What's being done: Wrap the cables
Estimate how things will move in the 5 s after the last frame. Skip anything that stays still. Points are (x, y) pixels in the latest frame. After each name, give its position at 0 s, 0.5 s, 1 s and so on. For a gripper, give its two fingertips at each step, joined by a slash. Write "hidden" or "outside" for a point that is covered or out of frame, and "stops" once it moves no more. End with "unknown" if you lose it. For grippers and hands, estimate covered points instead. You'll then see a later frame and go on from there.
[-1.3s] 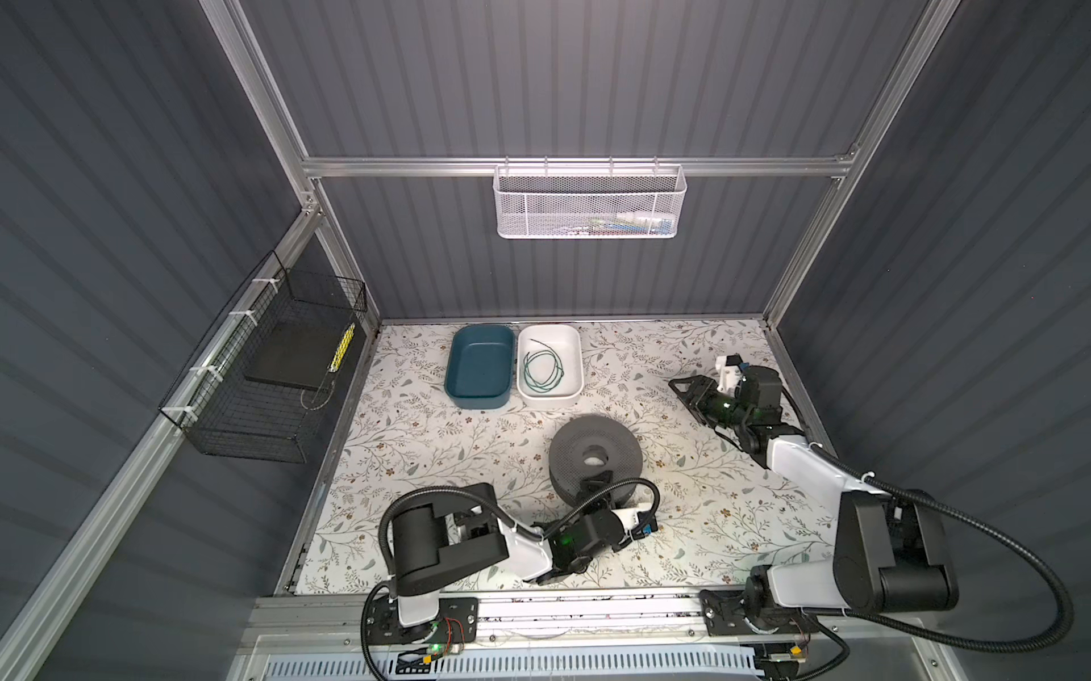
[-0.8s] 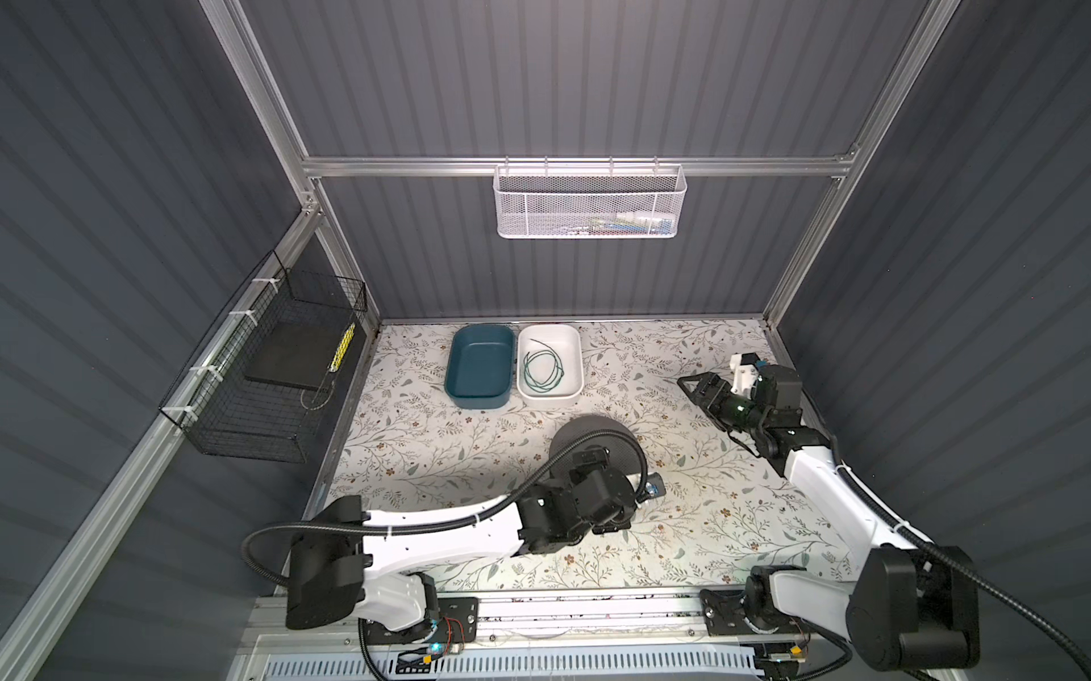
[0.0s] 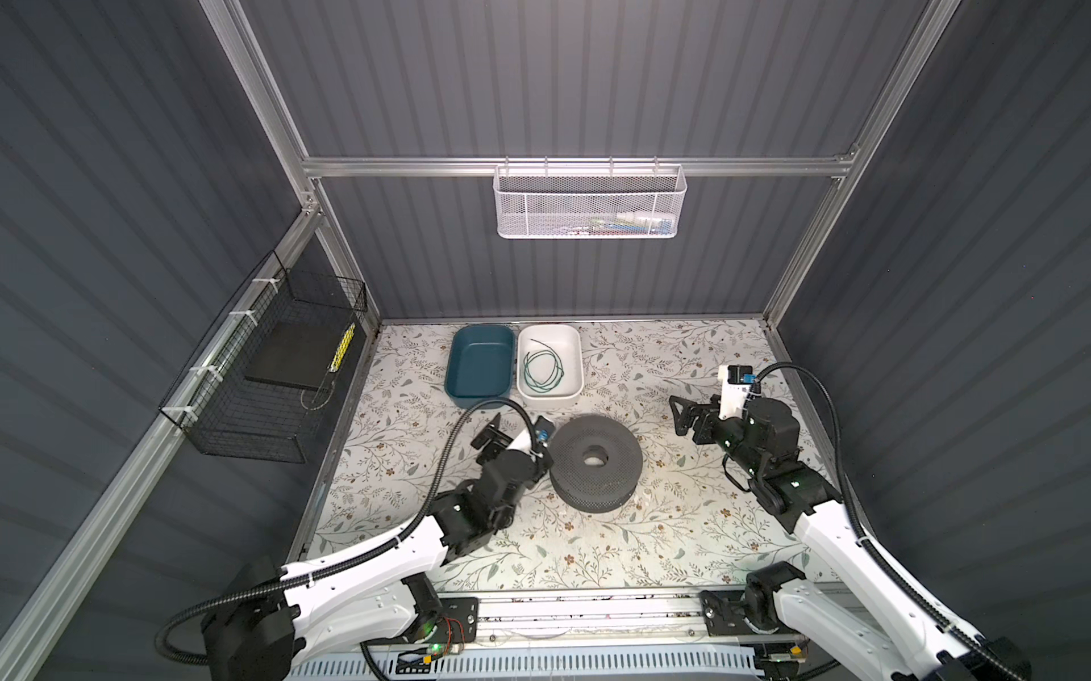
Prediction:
robot's left gripper: (501, 416)/(540, 441) (432, 422)/(473, 430) (433, 421)/(474, 424) (428, 414)/(468, 413) stops
robot's right gripper: (672, 397)/(710, 394) (668, 401)/(709, 391) (694, 417)/(736, 412) (710, 400)/(753, 403) stops

